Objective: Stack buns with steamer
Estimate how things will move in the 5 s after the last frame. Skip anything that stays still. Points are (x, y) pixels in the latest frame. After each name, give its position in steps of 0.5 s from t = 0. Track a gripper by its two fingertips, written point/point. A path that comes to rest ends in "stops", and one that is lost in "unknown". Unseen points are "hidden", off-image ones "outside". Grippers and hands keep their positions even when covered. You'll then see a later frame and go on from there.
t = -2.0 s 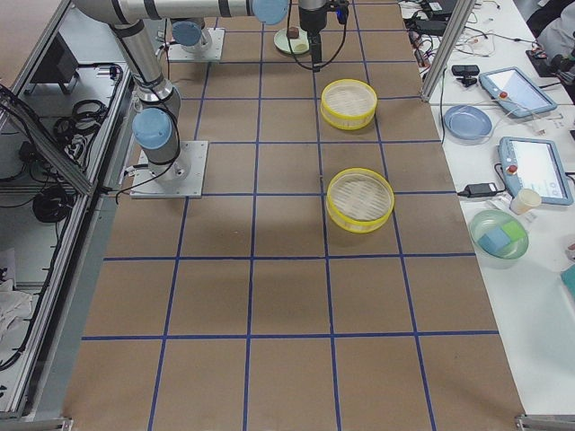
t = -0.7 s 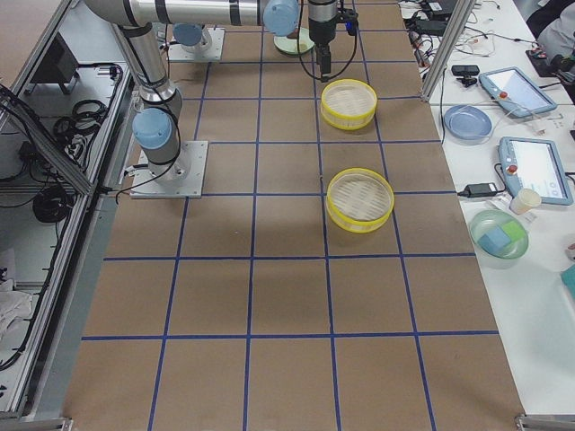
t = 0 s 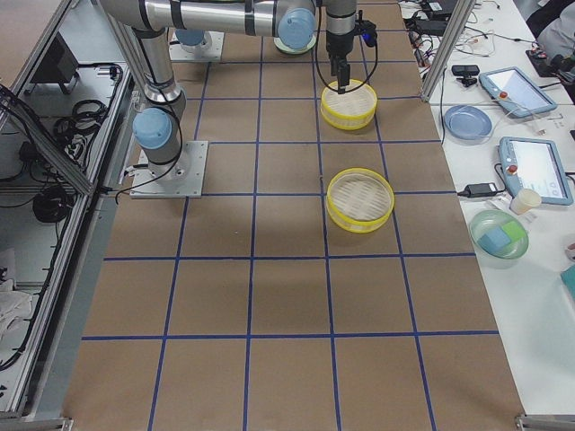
yellow steamer basket: (360, 200) (360, 200) (360, 200) (360, 200) (360, 200) (360, 200) (360, 200) (359, 200) (359, 199) (359, 195) (360, 189)
white bun: hidden hidden hidden (301, 44) (301, 44) (301, 44) (306, 42) (318, 37) (331, 32) (341, 47) (349, 62)
robot's left gripper: outside outside (303, 3)/(306, 12) (306, 21)/(309, 30) (304, 33)/(306, 41) (300, 39)/(303, 46) (301, 43)/(302, 47) (311, 37)/(312, 38) (332, 30)/(333, 31) (350, 42)/(350, 42) (349, 66)/(350, 65)
robot's right gripper: (335, 77)/(341, 94) (352, 104)/(360, 123) (367, 154)/(375, 175) (368, 196)/(375, 219) (367, 214)/(374, 236) (366, 221)/(370, 233) (365, 222)/(368, 233) (365, 221)/(368, 231) (367, 224)/(367, 226) (370, 220)/(370, 222) (369, 208)/(370, 210)

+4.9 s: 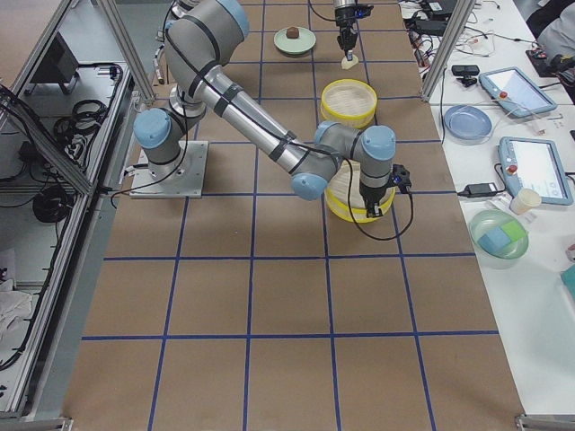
yellow steamer basket: (360, 190) (360, 179) (360, 168) (360, 155) (361, 136) (354, 109) (349, 85) (349, 88) stops
robot's left gripper: (350, 63)/(350, 63) (348, 74)/(348, 74) (343, 75)/(351, 75) (341, 72)/(355, 71) (344, 52)/(354, 55) (331, 18)/(337, 28) (315, 16)/(316, 25) (304, 26)/(304, 34) (303, 26)/(302, 35) (300, 29)/(298, 38) (296, 32)/(295, 40)
robot's right gripper: (369, 211)/(370, 213) (370, 191)/(370, 193) (368, 182)/(369, 184) (366, 179)/(366, 180) (365, 152)/(366, 154) (358, 113)/(358, 114) (350, 98)/(350, 99) (351, 102)/(351, 104) (349, 106)/(349, 107) stops

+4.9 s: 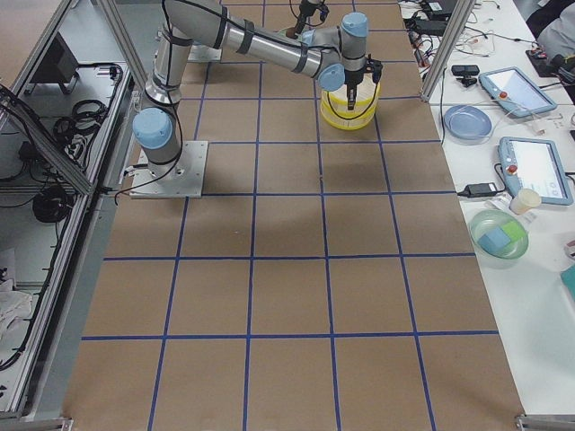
brown bun: (292, 32) (292, 32) hidden hidden hidden hidden (349, 53) (348, 65) (348, 71) stops
robot's left gripper: (296, 32)/(295, 40) (296, 35)/(296, 38) (308, 30)/(308, 31) (323, 22)/(323, 22) (339, 17)/(340, 18) (351, 27)/(352, 28) (353, 49)/(354, 49) (353, 62)/(354, 62) (348, 64)/(357, 64) (347, 57)/(361, 56) (340, 29)/(347, 35)
robot's right gripper: (351, 107)/(351, 108) (351, 107)/(351, 109) (349, 109)/(349, 110) (350, 107)/(349, 111) (349, 85)/(349, 101) (320, 56)/(320, 72) (303, 42)/(302, 58) stops

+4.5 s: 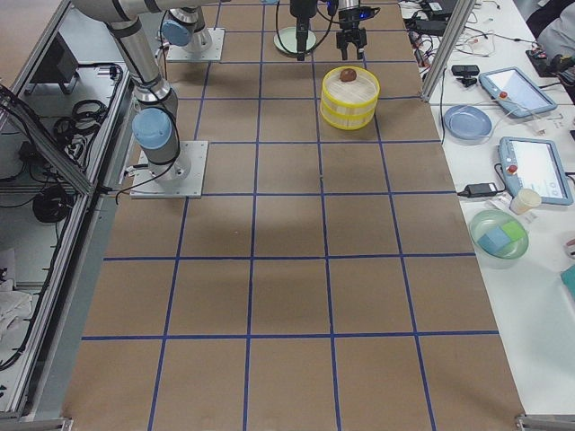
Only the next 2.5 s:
robot's left gripper: (347, 57)/(361, 55) (340, 29)/(347, 35) outside/(324, 6) outside outside outside
robot's right gripper: (302, 45)/(301, 61) (302, 45)/(301, 61) (308, 44)/(308, 60) (313, 45)/(314, 61) (315, 47)/(318, 63) (315, 48)/(318, 64)

